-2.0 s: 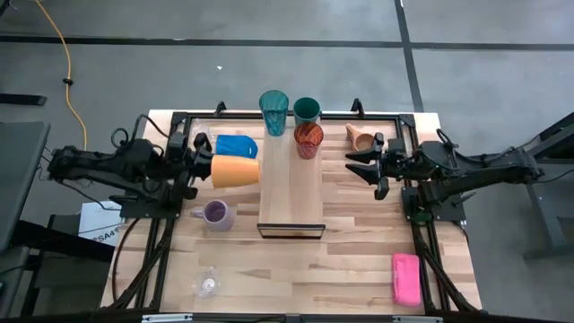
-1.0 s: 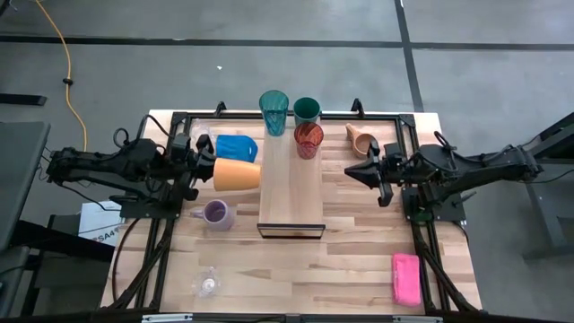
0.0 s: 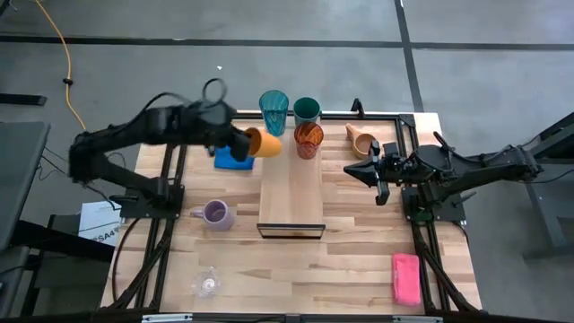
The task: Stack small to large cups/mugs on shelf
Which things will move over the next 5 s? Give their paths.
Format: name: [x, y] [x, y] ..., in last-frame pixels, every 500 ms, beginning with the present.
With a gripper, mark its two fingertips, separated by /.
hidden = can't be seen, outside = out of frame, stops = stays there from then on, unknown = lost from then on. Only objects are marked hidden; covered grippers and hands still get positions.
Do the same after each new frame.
orange plastic cup: [263, 144] [271, 145] [276, 147] stops
robot's left gripper: [251, 136]/[251, 136] [262, 135]/[262, 135] [266, 141]/[266, 141] [266, 142]/[266, 142] [266, 142]/[267, 143] [267, 141]/[269, 143] [266, 139]/[273, 143] [268, 129]/[277, 134] [257, 125]/[264, 133] [225, 147]/[225, 158] [213, 161]/[210, 170]

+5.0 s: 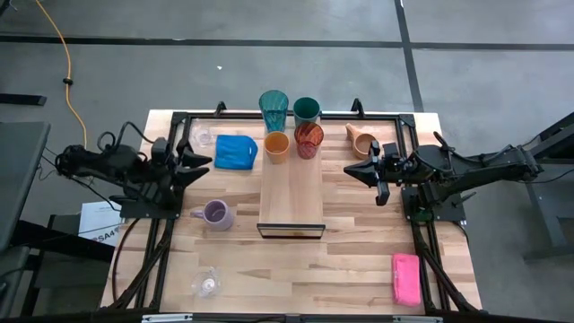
robot's left gripper: [213, 161]/[210, 170] [212, 159]/[210, 170] [212, 159]/[211, 170] [212, 159]/[211, 170] [212, 159]/[211, 170] [212, 159]/[211, 171] [212, 159]/[211, 171] [219, 164]/[218, 174] [205, 194]/[207, 203] [208, 204]/[214, 212] [211, 207]/[218, 213]

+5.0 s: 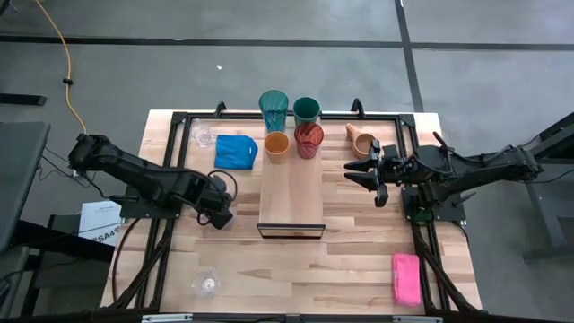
purple ribbed mug: [216, 215] [216, 215] [216, 215] [217, 213] [219, 209] [222, 196] [263, 190] [271, 184] [277, 181] [272, 183] [257, 182]
robot's left gripper: [211, 207]/[218, 213] [209, 199]/[216, 206] [205, 202]/[213, 209] [209, 205]/[216, 210] [210, 205]/[211, 205] [208, 185]/[209, 186] [249, 178]/[250, 179] [260, 172]/[261, 172] [266, 169]/[267, 170] [264, 170]/[264, 170] [252, 166]/[252, 167]

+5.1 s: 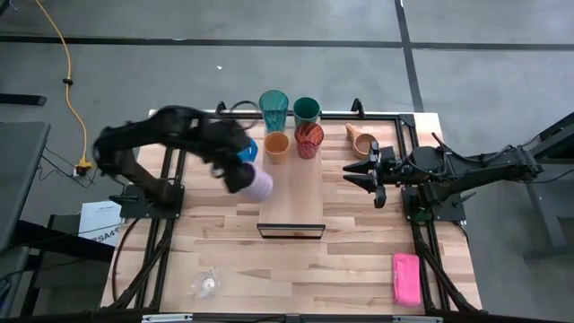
purple ribbed mug: [255, 182] [219, 246] [248, 279] [273, 278] [287, 275] [293, 273] stops
robot's left gripper: [245, 168]/[245, 169] [216, 227]/[216, 229] [244, 261]/[244, 262] [264, 276]/[264, 277] [277, 270]/[278, 271] [287, 265]/[288, 265] [285, 264]/[288, 266] [286, 263]/[290, 266] [290, 262]/[296, 268] [293, 257]/[306, 271] [283, 247]/[290, 268]

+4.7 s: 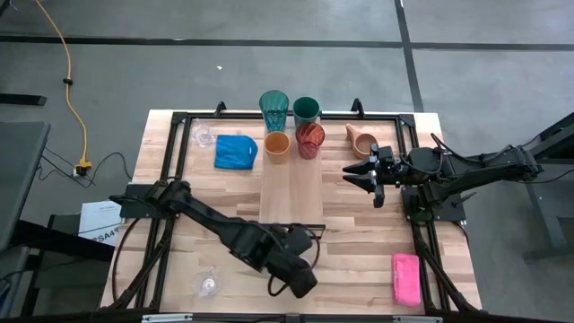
purple ribbed mug: [297, 272] [297, 272] [297, 272] [297, 272] [297, 272] [297, 272] [297, 272] [297, 272] [298, 270] [320, 271] [365, 252]
robot's left gripper: [297, 255]/[308, 272] [264, 221]/[272, 243] [247, 222]/[248, 232] [214, 179]/[214, 179] stops
robot's right gripper: [342, 177]/[342, 170] [342, 179]/[342, 173] [342, 175]/[342, 170] [337, 176]/[337, 171] [331, 230]/[331, 223] [312, 261]/[323, 255] [305, 269]/[318, 263] [305, 265]/[317, 259] [306, 263]/[314, 258] [323, 263]/[323, 263] [387, 249]/[387, 249]

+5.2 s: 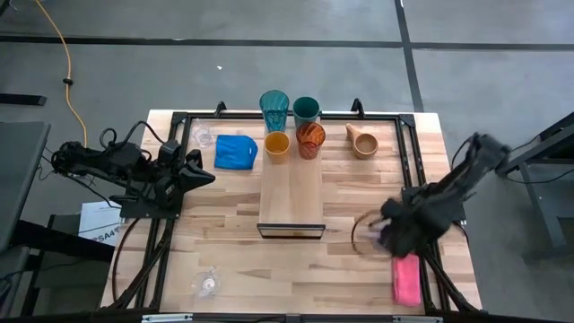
purple ribbed mug: [387, 239] [361, 185] [352, 181] [339, 179] [319, 174] [309, 173] stops
robot's left gripper: [215, 180]/[215, 181] [220, 172]/[220, 173] [230, 175]/[230, 175] stops
robot's right gripper: [395, 225]/[395, 225] [370, 175]/[370, 175] [357, 168]/[357, 168] [353, 169]/[354, 169] [335, 163]/[335, 163] [323, 163]/[324, 163] [319, 163]/[323, 160] [313, 160]/[318, 156] [314, 155]/[319, 150] [328, 163]/[332, 157] [328, 180]/[328, 180]

